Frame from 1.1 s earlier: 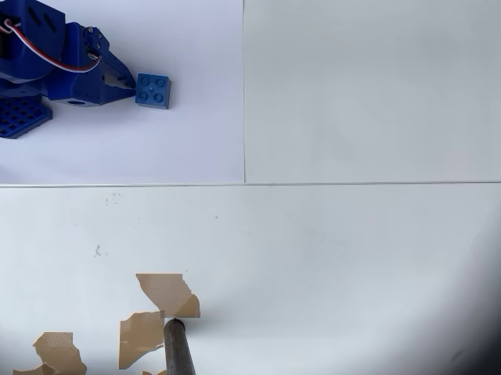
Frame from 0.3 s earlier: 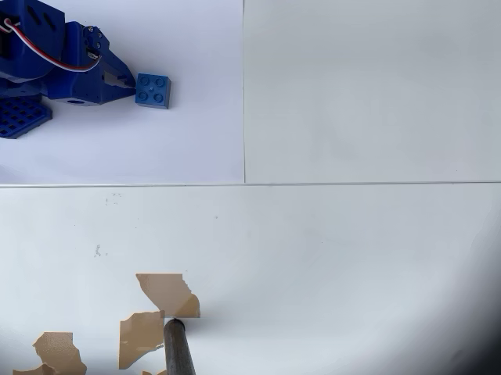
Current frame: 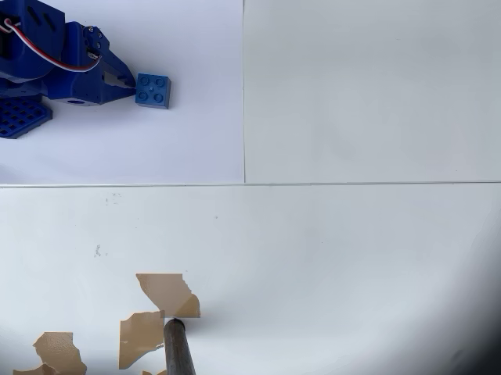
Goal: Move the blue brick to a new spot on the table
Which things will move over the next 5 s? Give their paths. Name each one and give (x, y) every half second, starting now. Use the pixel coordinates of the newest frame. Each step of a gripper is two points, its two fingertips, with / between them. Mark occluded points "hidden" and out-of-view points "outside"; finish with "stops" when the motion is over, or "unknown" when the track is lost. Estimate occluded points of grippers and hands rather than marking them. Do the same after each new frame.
blue brick: (153, 91) (153, 91) (153, 91) (154, 90) (154, 87) (159, 86) (195, 84) (269, 68) (298, 67) stops
gripper: (135, 90)/(135, 90) (135, 90)/(135, 90) (120, 85)/(120, 85) (157, 90)/(162, 56) (151, 102)/(156, 58) (149, 103)/(151, 83) (194, 100)/(198, 79) (258, 79)/(263, 58) (291, 81)/(295, 61) (292, 94)/(301, 54) (219, 56)/(227, 11)

